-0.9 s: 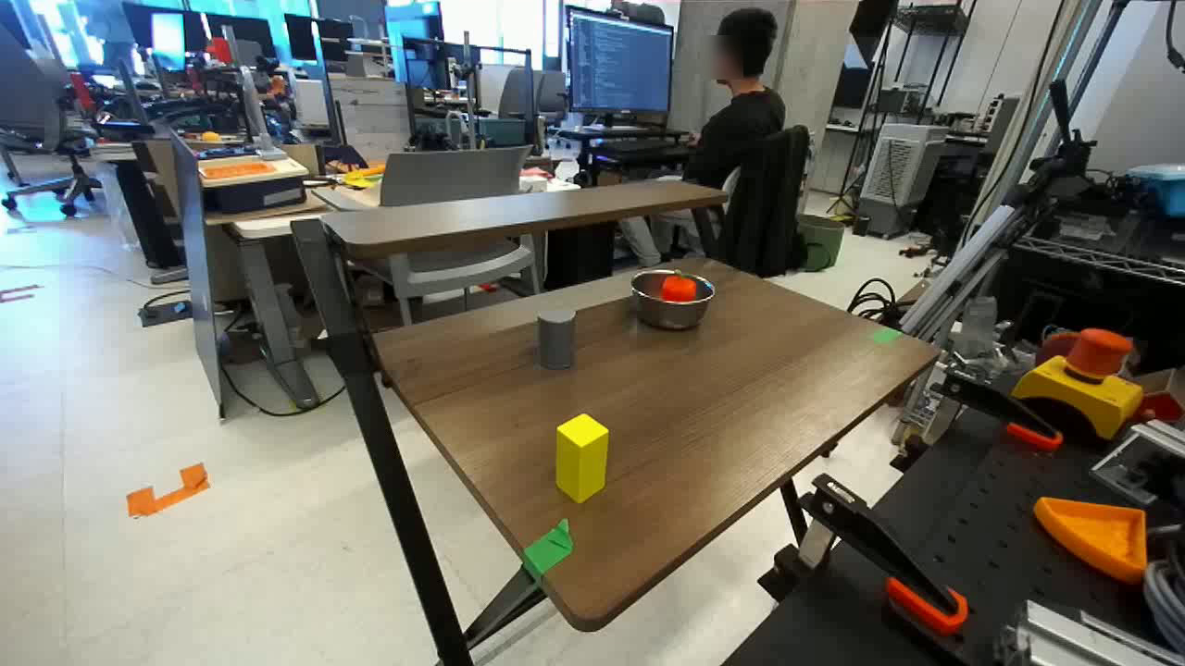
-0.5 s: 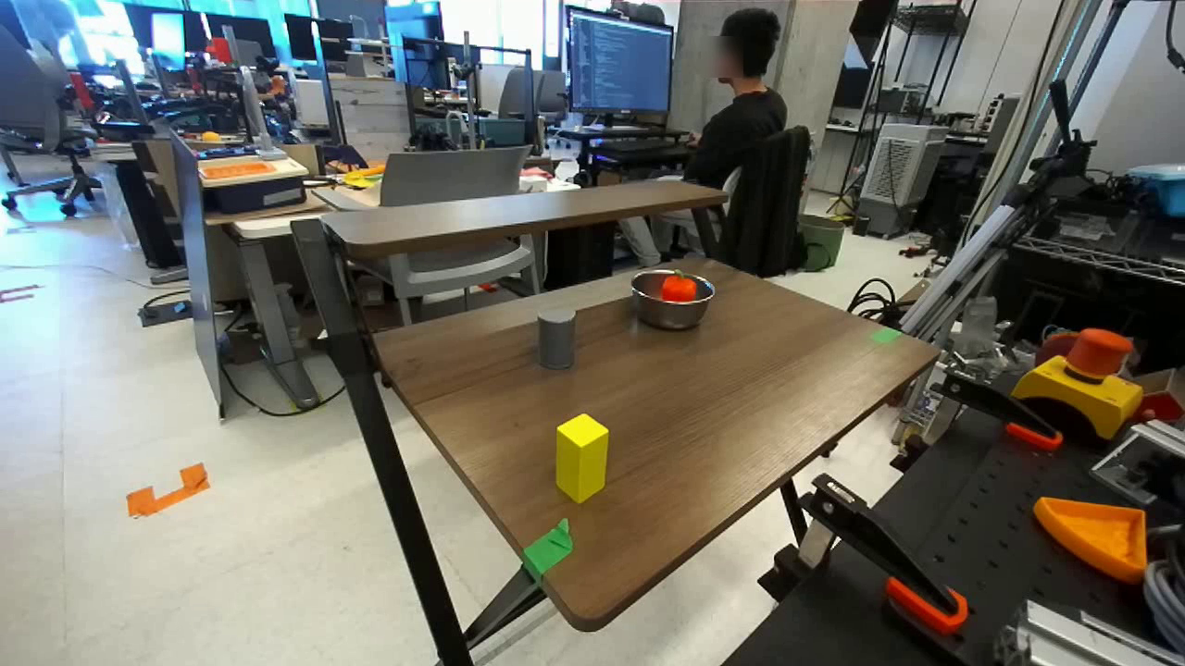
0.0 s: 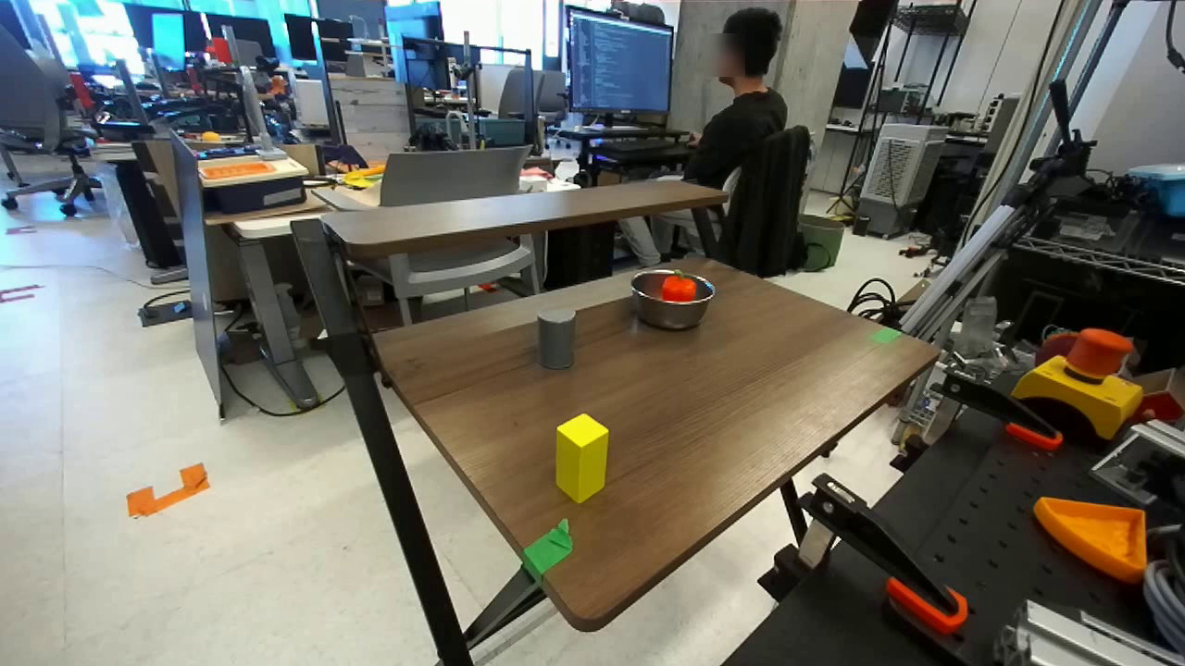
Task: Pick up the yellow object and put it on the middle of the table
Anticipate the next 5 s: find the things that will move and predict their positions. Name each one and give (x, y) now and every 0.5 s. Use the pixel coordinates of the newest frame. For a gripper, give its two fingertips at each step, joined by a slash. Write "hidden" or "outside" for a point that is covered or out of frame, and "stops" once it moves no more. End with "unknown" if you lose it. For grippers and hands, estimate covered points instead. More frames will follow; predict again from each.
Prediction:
yellow block: (581, 457) (581, 457) (581, 457) (581, 457) (581, 457) (581, 457) (581, 457) (581, 457) (581, 457) (586, 447) (658, 365)
black robot gripper: outside outside outside (754, 72)/(817, 94) (668, 181)/(742, 185) (561, 317)/(649, 297) (528, 408)/(619, 368) (531, 476)/(620, 418) (552, 487)/(615, 442) (570, 471)/(611, 442) (649, 383)/(677, 363)

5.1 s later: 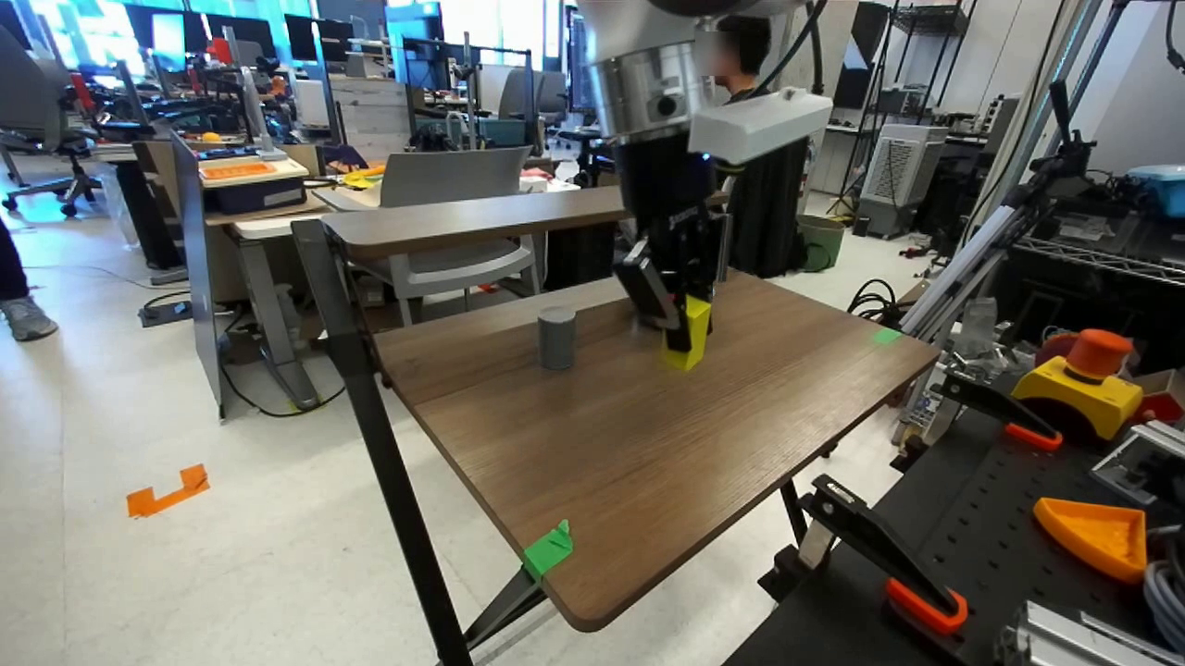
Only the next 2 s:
yellow block: (687, 333) (743, 323) (737, 358) (723, 359) (713, 366)
black robot gripper: (678, 350)/(704, 331) (737, 336)/(757, 321) (729, 372)/(752, 354) (709, 366)/(740, 337) (696, 353)/(733, 316)

